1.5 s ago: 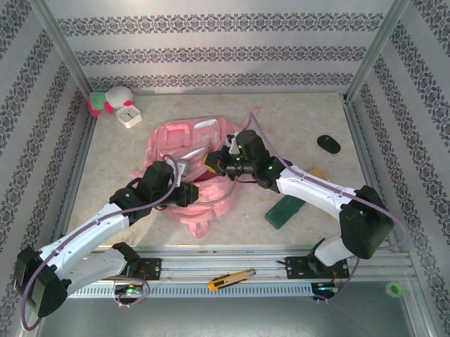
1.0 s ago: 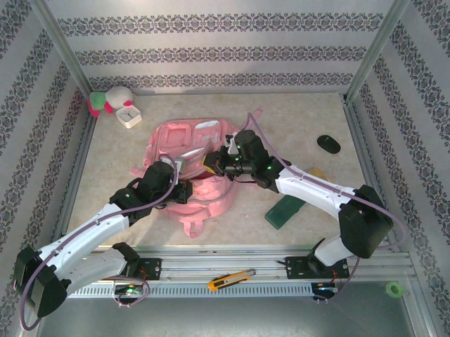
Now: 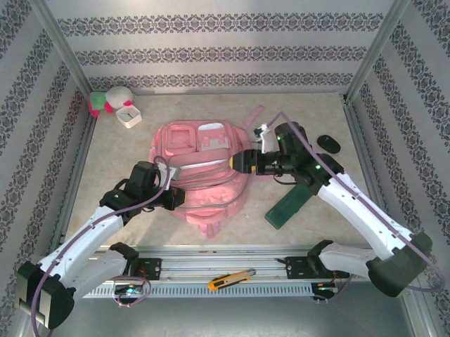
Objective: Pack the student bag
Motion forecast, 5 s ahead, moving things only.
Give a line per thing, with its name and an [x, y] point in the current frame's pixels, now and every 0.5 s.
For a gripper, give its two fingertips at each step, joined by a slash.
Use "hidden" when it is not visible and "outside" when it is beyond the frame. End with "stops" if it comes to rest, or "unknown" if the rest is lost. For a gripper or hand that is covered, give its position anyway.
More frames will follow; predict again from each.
pink backpack: [200, 171] [202, 171] [203, 170] [198, 168] [201, 167] [201, 167] [204, 168] [207, 173] [209, 181] stops
robot's left gripper: [186, 196]/[186, 196] [190, 196]/[190, 196] [185, 192]/[185, 192] [154, 177]/[154, 177] [161, 171]/[161, 171] [159, 174]/[159, 174] [163, 174]/[163, 174] [167, 178]/[167, 178] [147, 176]/[147, 176] [168, 156]/[181, 172] [187, 162]/[187, 163]
robot's right gripper: [230, 163]/[241, 164] [200, 188]/[203, 171] [199, 179]/[199, 179] [211, 173]/[211, 173] [195, 181]/[194, 164] [185, 171]/[185, 170] [196, 172]/[196, 171] [202, 178]/[202, 177] [206, 181]/[206, 180] [198, 172]/[198, 171] [199, 170]/[199, 156]

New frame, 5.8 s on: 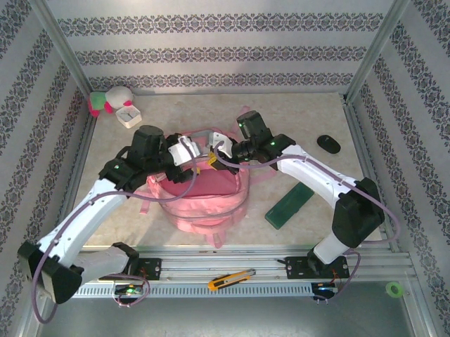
dark green pencil case: [289, 206] [289, 206] [289, 206] [286, 202] [281, 195] [275, 187] [270, 178] [241, 177] [212, 176] [191, 171] [187, 169]
robot's left gripper: [188, 145]/[198, 168] [187, 158]/[189, 160] [185, 157]/[187, 159] [186, 157]/[188, 159] [186, 158]/[188, 160] [186, 158]/[188, 160] [186, 158]/[187, 160] [185, 157]/[187, 159] stops
robot's right gripper: [208, 163]/[208, 162] [218, 150]/[225, 140] [282, 190]/[301, 199] [283, 198]/[303, 209] [275, 188]/[295, 197] [274, 198]/[289, 204] [261, 180]/[276, 185] [212, 173]/[224, 181] [202, 170]/[213, 181] [201, 172]/[214, 186] [196, 181]/[206, 190]

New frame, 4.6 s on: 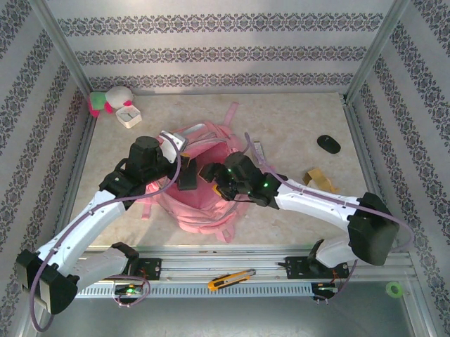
yellow crank pencil sharpener: [319, 181] [319, 181] [319, 181] [319, 181] [319, 181] [319, 182] [319, 183] [319, 181] [316, 180] [257, 177] [221, 179]
robot's right gripper: [201, 175]/[213, 187] [195, 179]/[204, 187] [181, 172]/[187, 176] [211, 167]/[225, 175] [304, 169]/[327, 179] [310, 180]/[335, 177] [309, 182]/[330, 179] [309, 179]/[323, 178] [307, 174]/[321, 174] [256, 164]/[269, 165] [211, 172]/[224, 175]

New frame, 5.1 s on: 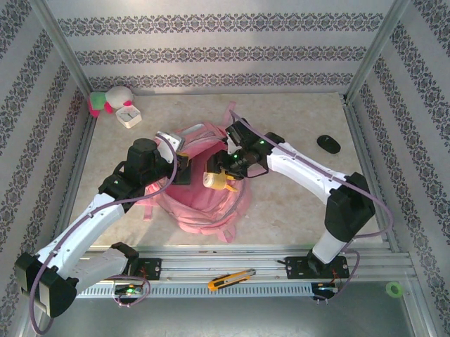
pink backpack: [200, 179] [201, 178] [200, 179] [199, 178] [197, 170] [200, 159] stops
yellow crank pencil sharpener: [217, 180] [199, 183] hidden hidden hidden hidden hidden hidden hidden hidden hidden
robot's left gripper: [186, 154]/[188, 156] [187, 161]/[189, 162] [170, 157]/[186, 164] [153, 164]/[170, 164] [154, 168]/[170, 167] [159, 171]/[174, 171] [174, 188]/[185, 185] [184, 187]/[189, 186] [186, 191]/[186, 191] [200, 187]/[200, 187] [200, 175]/[208, 184]
robot's right gripper: [209, 172]/[222, 176] [213, 167]/[232, 173] [213, 186]/[230, 175] [202, 227]/[203, 209] [205, 218]/[205, 206] [218, 184]/[218, 184] [221, 185]/[221, 185] [224, 182]/[224, 182] [223, 179]/[223, 179] [220, 176]/[220, 176] [227, 176]/[227, 176]

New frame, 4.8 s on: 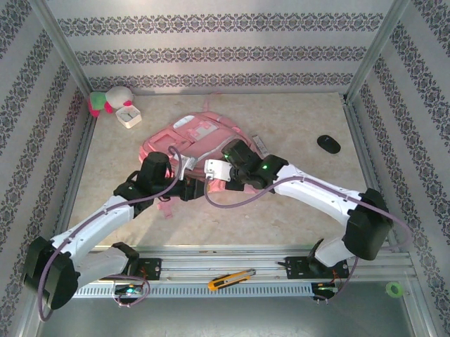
pink backpack: [198, 154] [204, 158] [208, 159] [211, 160] [211, 165] [214, 165] [214, 165] [214, 165] [213, 165] [211, 166] [210, 167]
robot's left gripper: [207, 187]/[210, 188] [192, 171]/[199, 189] [197, 167]/[200, 186] [204, 176]/[204, 176] [205, 181]/[205, 181] [209, 180]/[209, 180] [209, 179]/[209, 179] [210, 177]/[210, 178] [210, 177]/[210, 177] [206, 182]/[206, 182] [201, 186]/[201, 186]
robot's right gripper: [224, 174]/[224, 174] [233, 182]/[233, 182] [232, 184]/[232, 184] [240, 183]/[241, 172] [226, 193]/[236, 190] [209, 181]/[218, 183] [213, 180]/[224, 181] [220, 178]/[226, 179] [223, 178]/[223, 178] [223, 185]/[223, 185] [228, 190]/[228, 190]

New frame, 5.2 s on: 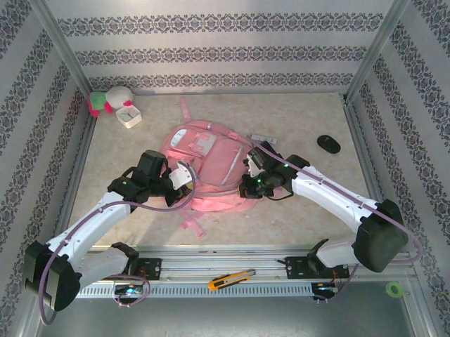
pink backpack: [210, 167] [206, 167] [205, 166] [205, 166] [206, 165] [203, 167] [199, 171] [196, 173] [201, 176] [200, 178] [207, 172]
robot's left gripper: [192, 188]/[192, 188] [209, 188]/[212, 206] [227, 188]/[227, 203] [228, 177]/[231, 200] [232, 178]/[233, 193] [221, 183]/[221, 186] [215, 188]/[216, 191] [210, 189]/[211, 192] [193, 178]/[200, 194] [157, 193]/[173, 187] [159, 186]/[174, 177]
robot's right gripper: [241, 195]/[241, 195] [236, 199]/[236, 199] [237, 198]/[237, 198] [239, 196]/[239, 196] [243, 194]/[243, 194] [248, 186]/[248, 186] [241, 190]/[243, 190] [239, 189]/[239, 189] [246, 191]/[246, 191] [241, 200]/[241, 200] [233, 209]/[233, 209]

